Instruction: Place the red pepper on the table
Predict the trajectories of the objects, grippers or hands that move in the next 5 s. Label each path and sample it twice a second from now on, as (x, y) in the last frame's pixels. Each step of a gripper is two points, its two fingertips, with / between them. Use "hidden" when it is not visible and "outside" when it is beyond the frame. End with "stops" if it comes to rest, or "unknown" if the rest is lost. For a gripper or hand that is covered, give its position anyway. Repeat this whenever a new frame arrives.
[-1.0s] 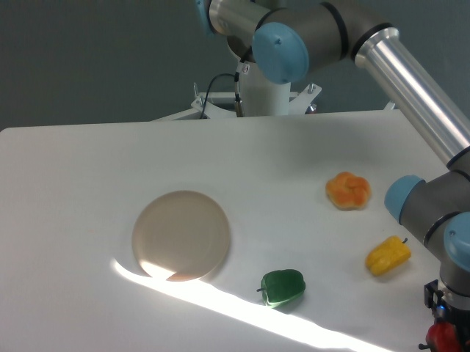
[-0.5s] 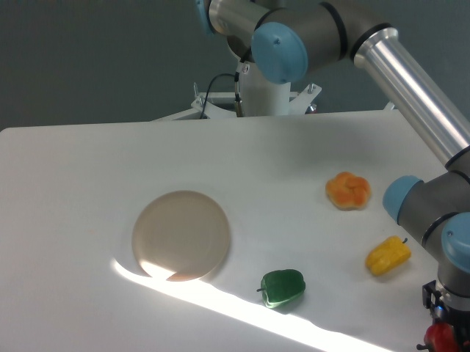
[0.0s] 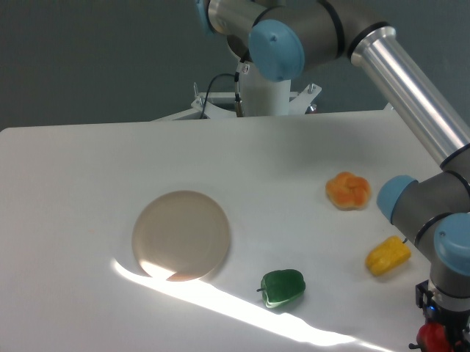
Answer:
red pepper: (436, 339) (410, 320) (359, 262) (338, 231) (309, 218) (287, 225) (287, 231) (292, 233) stops
gripper: outside/(433, 329) (424, 332)/(406, 306) (375, 280)/(361, 255) (349, 235)/(341, 211) (319, 223)/(310, 201) (296, 236)/(286, 215) (295, 242)/(285, 221) (301, 244)/(290, 223) (303, 244)/(292, 223) (305, 246)/(290, 219) (317, 251)/(298, 217)

